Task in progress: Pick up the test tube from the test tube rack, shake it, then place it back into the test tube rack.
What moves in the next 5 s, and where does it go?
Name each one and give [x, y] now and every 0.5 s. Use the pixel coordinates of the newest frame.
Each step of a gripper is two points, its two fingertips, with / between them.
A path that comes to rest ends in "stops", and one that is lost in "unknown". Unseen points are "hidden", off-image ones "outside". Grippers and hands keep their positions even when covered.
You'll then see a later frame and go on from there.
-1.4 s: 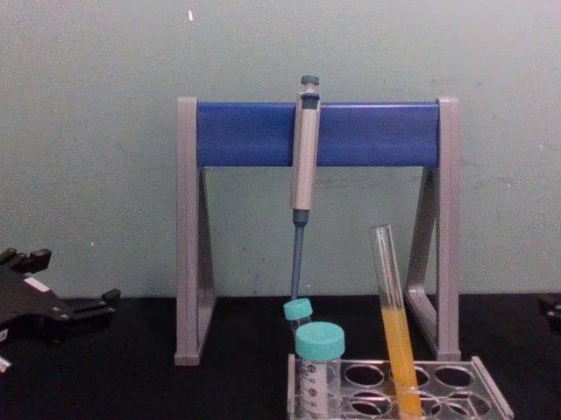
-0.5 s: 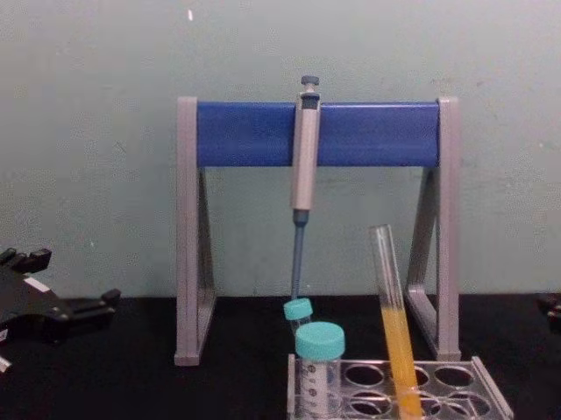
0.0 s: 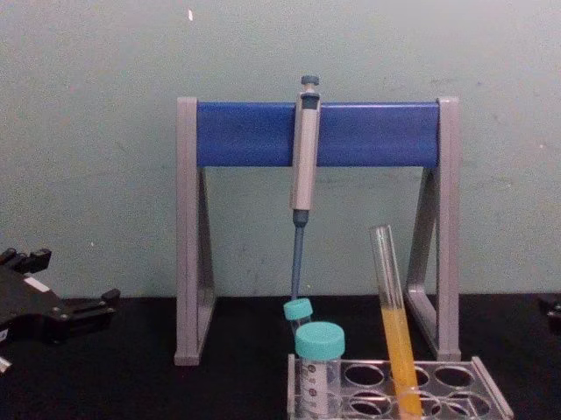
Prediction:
robot's right gripper: [547, 302]/outside [547, 302]/outside [547, 302]/outside [539, 302]/outside [506, 316]/outside [461, 344]/[510, 309] [406, 329]/[453, 298] [375, 323]/[422, 294] [366, 329]/[412, 298] [367, 326]/[410, 298] [378, 317]/[400, 303]

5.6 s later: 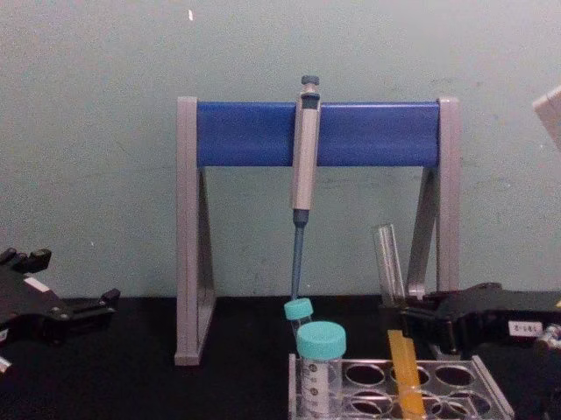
glass test tube with orange liquid: [398, 325] [401, 318] [414, 292] [417, 248] [419, 184] [417, 185] [469, 204] [443, 194] [416, 184] [429, 198] [411, 226]
robot's right gripper: [386, 314]/[397, 307] [388, 299]/[399, 292] [402, 276]/[413, 269] [408, 233]/[420, 226] [409, 168]/[421, 162] [408, 168]/[420, 162] [458, 184]/[470, 177] [398, 196]/[410, 190] [406, 167]/[419, 163] [447, 180]/[461, 176] [416, 217]/[428, 211]

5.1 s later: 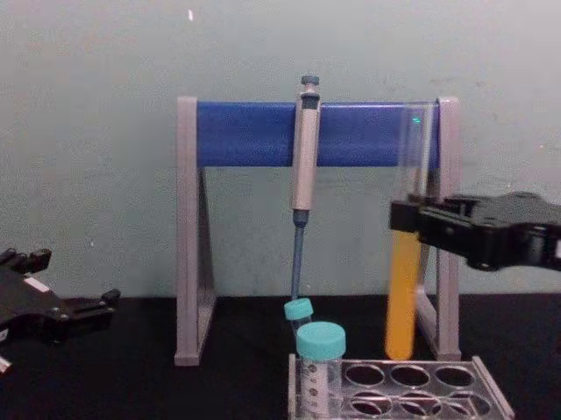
glass test tube with orange liquid: [408, 231] [390, 194] [408, 198] [422, 201] [447, 215] [406, 229] [395, 201] [413, 201] [414, 201] [416, 201] [422, 209]
robot's right gripper: [398, 213]/[410, 207] [379, 176]/[392, 172] [398, 180]/[411, 176] [405, 182]/[418, 178] [450, 200]/[462, 194] [388, 212]/[400, 205] [388, 181]/[401, 177] [403, 183]/[417, 179] [404, 184]/[417, 180] [406, 180]/[419, 176] [413, 191]/[426, 186]

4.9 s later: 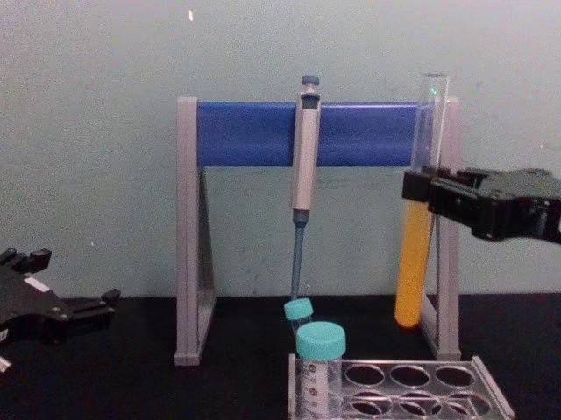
glass test tube with orange liquid: [421, 201] [429, 240] [423, 254] [417, 264] [414, 280] [417, 297] [417, 312] [418, 322] [416, 327] [412, 327] [401, 325]
robot's right gripper: [411, 182]/[423, 177] [419, 222]/[431, 216] [413, 236]/[426, 229] [406, 244]/[418, 237] [403, 260]/[416, 253] [407, 279]/[420, 272] [406, 295]/[419, 288] [408, 309]/[420, 302] [405, 317]/[418, 310] [404, 318]/[416, 311] [390, 325]/[425, 306]

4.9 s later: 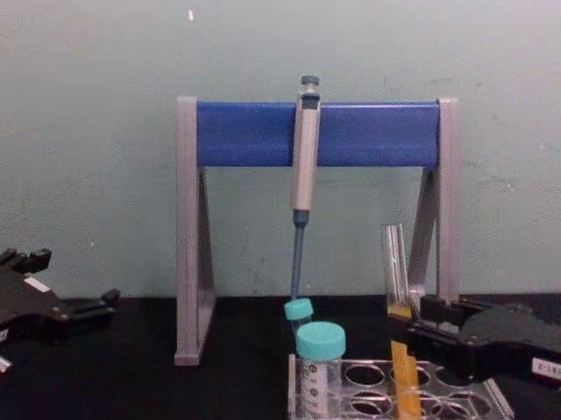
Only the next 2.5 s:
robot's right gripper: [394, 323]/[422, 308] [383, 331]/[434, 301] [413, 324]/[466, 293] [527, 292]/outside [522, 371]/outside [512, 393]/outside

